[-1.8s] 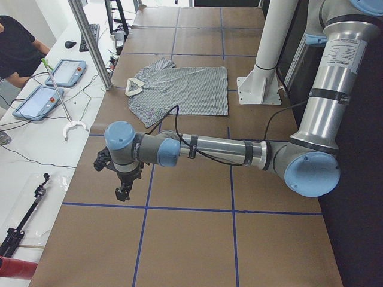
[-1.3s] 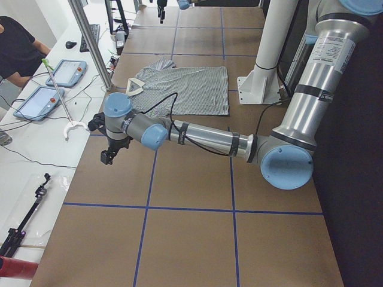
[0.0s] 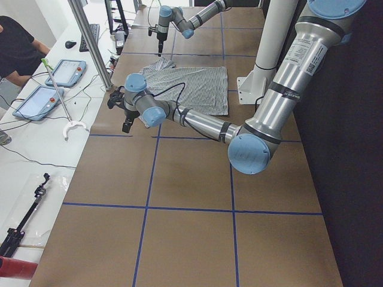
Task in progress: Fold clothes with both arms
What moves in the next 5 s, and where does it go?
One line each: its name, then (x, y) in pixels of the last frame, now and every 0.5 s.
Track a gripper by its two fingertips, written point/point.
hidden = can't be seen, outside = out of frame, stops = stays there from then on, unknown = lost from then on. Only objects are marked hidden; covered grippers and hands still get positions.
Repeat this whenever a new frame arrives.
robot's left gripper: (127, 131)/(135, 118) (128, 130)/(135, 117) (128, 129)/(135, 115) (128, 128)/(135, 114) (128, 128)/(135, 114) (128, 127)/(135, 113) (128, 127)/(135, 113) (128, 128)/(135, 114) (128, 127)/(135, 113) (129, 124)/(134, 110) (144, 124)/(144, 112)
robot's right gripper: (160, 58)/(160, 52) (161, 61)/(161, 55) (162, 62)/(162, 56) (162, 62)/(162, 58) (162, 61)/(162, 60) (162, 60)/(162, 60) (161, 61)/(161, 61) (152, 70)/(152, 70) (151, 79)/(151, 77) (150, 76)/(150, 69) (158, 58)/(160, 51)

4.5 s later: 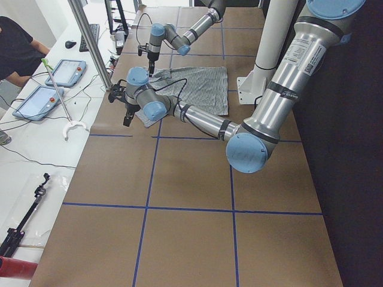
robot's left gripper: (129, 124)/(134, 110) (144, 124)/(144, 112) (152, 129)/(150, 118) (151, 129)/(150, 118) (150, 129)/(149, 119) (149, 128)/(149, 122) (148, 121)/(147, 120) (146, 101)/(146, 100) (145, 93)/(145, 93) (147, 94)/(147, 87) (154, 99)/(155, 89)
robot's right gripper: (150, 76)/(150, 69) (158, 58)/(160, 51) (162, 47)/(163, 40) (163, 47)/(163, 40) (163, 47)/(163, 40) (163, 47)/(164, 40) (163, 48)/(164, 41) (164, 48)/(165, 41) (164, 48)/(165, 41) (164, 48)/(165, 41) (168, 49)/(169, 42)

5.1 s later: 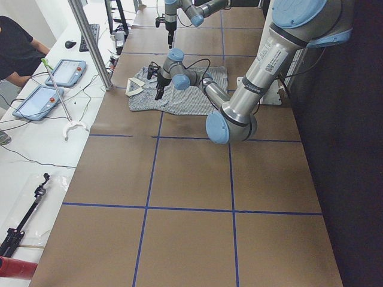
robot's left gripper: (156, 100)/(157, 89) (174, 103)/(176, 90) (180, 101)/(182, 88) (180, 100)/(182, 87) (180, 100)/(182, 87) (180, 100)/(182, 87) (182, 101)/(183, 88) (208, 111)/(204, 99) (228, 117)/(222, 107) (229, 119)/(224, 109) (229, 118)/(224, 110)
robot's right gripper: (170, 49)/(171, 43) (196, 57)/(197, 51) (217, 68)/(218, 61) (223, 72)/(224, 65) (223, 72)/(224, 66) (223, 71)/(223, 70) (223, 68)/(223, 68) (222, 65)/(222, 65) (221, 64)/(221, 63) stops

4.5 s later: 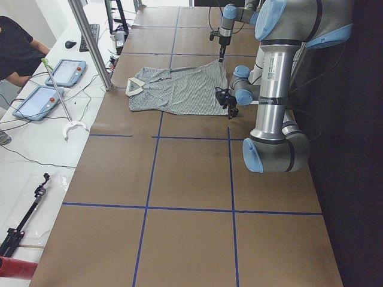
striped polo shirt: (180, 90) (180, 90) (180, 90) (181, 89) (183, 88) (186, 87) (196, 86) (196, 88) (189, 90) (183, 90) (181, 90)
robot's left gripper: (229, 119)/(224, 109) (229, 118)/(224, 110) (227, 115)/(225, 113) (227, 116)/(226, 113) (226, 110)/(226, 110) (231, 96)/(231, 96) (249, 86)/(249, 86) (245, 84)/(244, 84) (216, 90)/(216, 90) (198, 97)/(198, 97) (173, 103)/(173, 103)
robot's right gripper: (220, 63)/(220, 63) (219, 63)/(220, 62) (219, 62)/(219, 62) (219, 62)/(219, 62) (219, 62)/(219, 62) (225, 59)/(225, 58) (239, 48)/(239, 48) (231, 48)/(231, 48) (200, 54)/(200, 53) (179, 54)/(179, 54) (166, 58)/(166, 58)

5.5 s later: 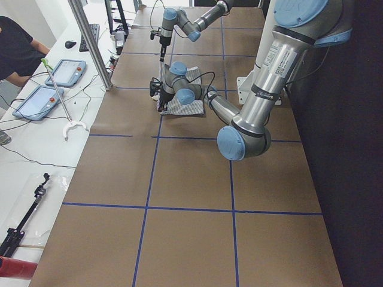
striped polo shirt: (180, 91) (180, 92) (180, 92) (180, 93) (180, 93) (180, 93) (180, 93) (180, 93) (183, 91) (190, 86) (198, 81)
robot's left gripper: (160, 111)/(160, 111) (158, 111)/(158, 111) (159, 109)/(159, 107) (161, 111)/(161, 100) (163, 105)/(163, 93) (165, 100)/(165, 87) (167, 97)/(166, 85) stops
robot's right gripper: (161, 62)/(162, 62) (160, 63)/(160, 63) (160, 64)/(160, 63) (163, 66)/(164, 61) (177, 66)/(179, 61) (191, 68)/(193, 62) (194, 72)/(196, 65) (195, 74)/(196, 67) (196, 72)/(196, 71) (200, 68)/(200, 67) (222, 62)/(222, 62)

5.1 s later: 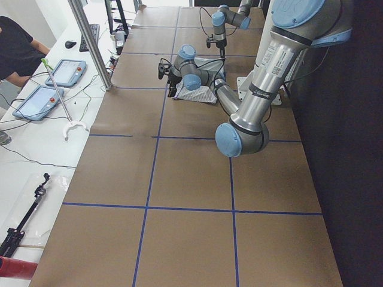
striped polo shirt: (199, 81) (208, 78) (216, 75) (212, 76) (212, 76) (212, 76) (212, 76) (208, 77) (202, 82) (194, 89) (188, 92)
robot's left gripper: (169, 97)/(169, 85) (172, 98)/(172, 85) (190, 99)/(188, 87) (215, 100)/(210, 90) (223, 102)/(217, 92) (223, 101)/(218, 93) (220, 97)/(220, 96) (212, 96)/(212, 95) (187, 104)/(187, 104) (158, 100)/(158, 100) (146, 98)/(146, 98)
robot's right gripper: (226, 62)/(226, 61) (245, 64)/(245, 61) (235, 65)/(236, 58) (218, 59)/(220, 53) (214, 56)/(216, 51) (212, 56)/(215, 51) (212, 56)/(215, 51) (210, 54)/(213, 49) (207, 50)/(210, 46) stops

